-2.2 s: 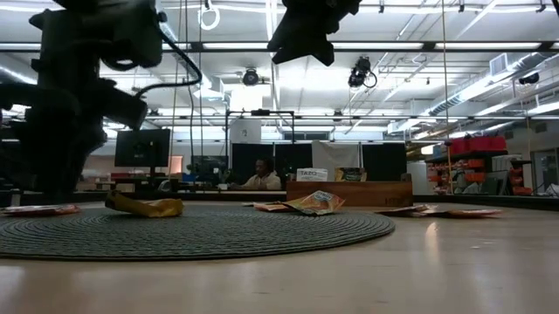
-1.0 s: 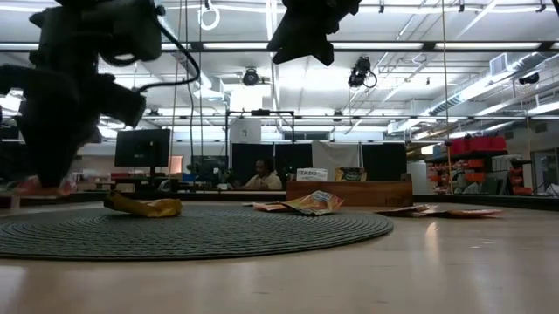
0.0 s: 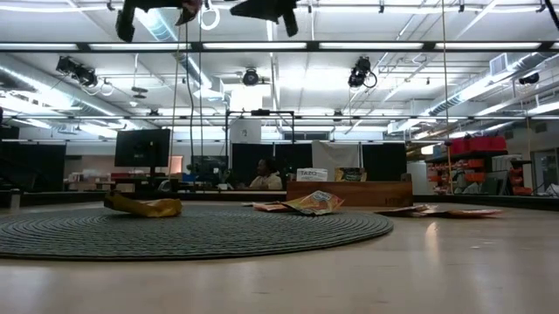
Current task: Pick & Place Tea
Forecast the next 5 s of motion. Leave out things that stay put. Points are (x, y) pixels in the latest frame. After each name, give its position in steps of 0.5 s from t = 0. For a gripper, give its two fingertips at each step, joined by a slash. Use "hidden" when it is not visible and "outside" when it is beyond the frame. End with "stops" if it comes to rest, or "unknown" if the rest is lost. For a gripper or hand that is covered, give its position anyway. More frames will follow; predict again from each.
orange peach tea packet: (188, 9) (208, 3) (211, 2) (214, 1) (245, 10) (331, 47) (358, 89) (328, 72) (312, 59) (310, 58) (310, 50)
robot's left gripper: (190, 3)/(190, 2) outside outside outside outside outside (206, 2)/outside (217, 35)/(222, 17) (271, 43)/(278, 16) (297, 63)/(305, 43) (297, 59)/(298, 57)
robot's right gripper: outside/(233, 11) outside/(223, 6) outside/(226, 11) outside (250, 9)/(250, 9) (348, 41)/(348, 41) (371, 89)/(371, 89) (334, 63)/(334, 63) (330, 56)/(330, 56) (328, 55)/(328, 55) (325, 54)/(325, 54)

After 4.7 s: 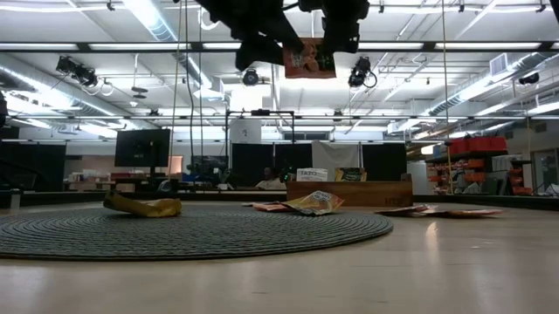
orange peach tea packet: (309, 58) (310, 45) (306, 32) (299, 19) (291, 6) (291, 3) (293, 6) (304, 20) (355, 73) (382, 132) (388, 163)
robot's left gripper: (294, 65)/(301, 50) (300, 52)/(301, 51) (299, 17)/(299, 16) outside outside outside outside outside (268, 8)/(269, 1) outside outside
robot's right gripper: (327, 55)/(327, 55) (328, 46)/(328, 50) (340, 0)/(343, 17) outside/(307, 3) outside/(297, 6) outside outside (312, 9)/(312, 10) (363, 64)/(363, 64) (384, 128)/(384, 128) (389, 152)/(389, 152)

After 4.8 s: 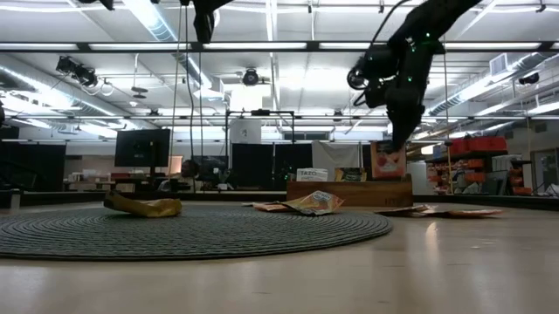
orange peach tea packet: (389, 160) (386, 167) (383, 175) (381, 181) stops
robot's left gripper: outside outside outside outside outside (222, 63)/(224, 54) (110, 152)/(133, 140) (69, 179)/(116, 167) (94, 204)/(149, 189) (86, 220)/(143, 208) (99, 219)/(143, 209)
robot's right gripper: (394, 150)/(394, 150) (392, 163)/(392, 163) (387, 174)/(387, 174) (388, 175)/(389, 174) (379, 164)/(382, 163) (354, 121)/(357, 126) (322, 82)/(324, 91) (317, 78)/(318, 86) (316, 78)/(317, 84) stops

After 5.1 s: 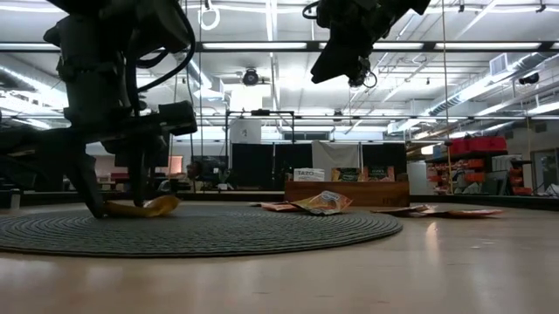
yellow and red tea packet: (142, 208) (148, 203) (153, 198) (186, 163) (218, 111) (237, 68) (234, 104) (226, 160) (219, 204) stops
robot's left gripper: (101, 219)/(139, 210) (115, 217)/(121, 215) (110, 204)/(110, 204) (152, 146)/(152, 146) (190, 100)/(190, 100) (222, 46)/(222, 46) (223, 45)/(223, 45) (195, 84)/(198, 81) (173, 165)/(202, 149) (181, 188)/(212, 173) (187, 206)/(219, 191)
robot's right gripper: (313, 74)/(314, 81) (311, 72)/(311, 79) (308, 69)/(309, 77) (301, 42)/(301, 58) (280, 48)/(279, 75) (262, 18)/(262, 45) (252, 29)/(256, 54) (269, 51)/(273, 74) stops

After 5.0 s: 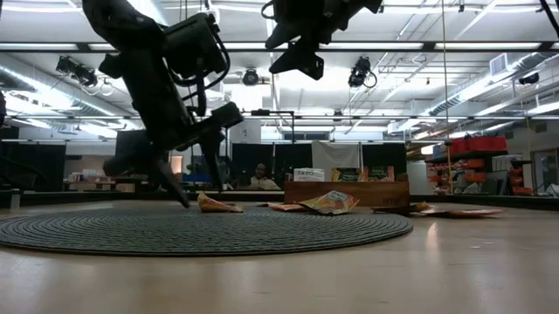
yellow and red tea packet: (219, 204) (221, 205) (226, 205) (226, 205) (226, 205) (226, 205) (226, 205) (232, 206) (233, 202) (254, 147) (282, 73)
round woven placemat: (201, 230) (204, 230) (206, 230) (206, 230) (206, 230) (206, 230) (206, 230) (213, 232) (217, 233) stops
yellow tea packet with white logo: (330, 203) (333, 203) (335, 203) (335, 203) (335, 203) (335, 203) (335, 203) (342, 203) stops
flat orange tea packet: (287, 207) (290, 207) (293, 207) (293, 207) (293, 207) (293, 207) (293, 207) (298, 208) stops
robot's left gripper: (187, 206)/(219, 191) (189, 209)/(213, 199) (203, 200)/(216, 194) (202, 201)/(218, 193) (204, 201)/(219, 193) (203, 201)/(219, 193) (206, 199)/(221, 192) (207, 210)/(223, 203) (213, 208)/(213, 207) (243, 149)/(244, 149) (277, 55)/(277, 55)
robot's right gripper: (269, 48)/(273, 71) (267, 46)/(270, 69) (267, 47)/(271, 70) (267, 47)/(271, 70) (265, 46)/(269, 69) (265, 46)/(269, 69) (265, 46)/(269, 69) (265, 46)/(269, 69) (265, 48)/(269, 70) (273, 57)/(277, 78) (288, 59)/(289, 82)

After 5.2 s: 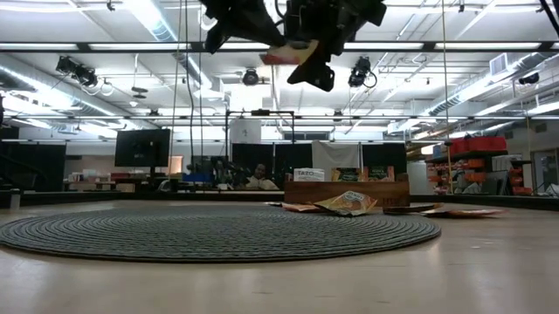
yellow and red tea packet: (289, 53) (279, 71) (280, 66) (281, 61) (301, 71) (334, 93) (347, 141) (348, 166) (346, 177) stops
robot's left gripper: (281, 46)/(281, 46) (272, 57)/(272, 57) (275, 54)/(275, 54) (275, 53)/(275, 53) (279, 49)/(279, 48) (248, 35)/(251, 29) (247, 35)/(251, 30) (247, 35)/(250, 30) (247, 35)/(250, 30) (247, 35)/(250, 30) (238, 47)/(242, 42)
robot's right gripper: (290, 59)/(291, 82) (297, 36)/(296, 66) (293, 35)/(293, 65) (293, 43)/(293, 60) (296, 60)/(296, 60) (339, 83)/(339, 83) (351, 130)/(351, 130) (351, 156)/(351, 156) (347, 166)/(347, 166) (347, 166)/(347, 166) (348, 144)/(352, 146)

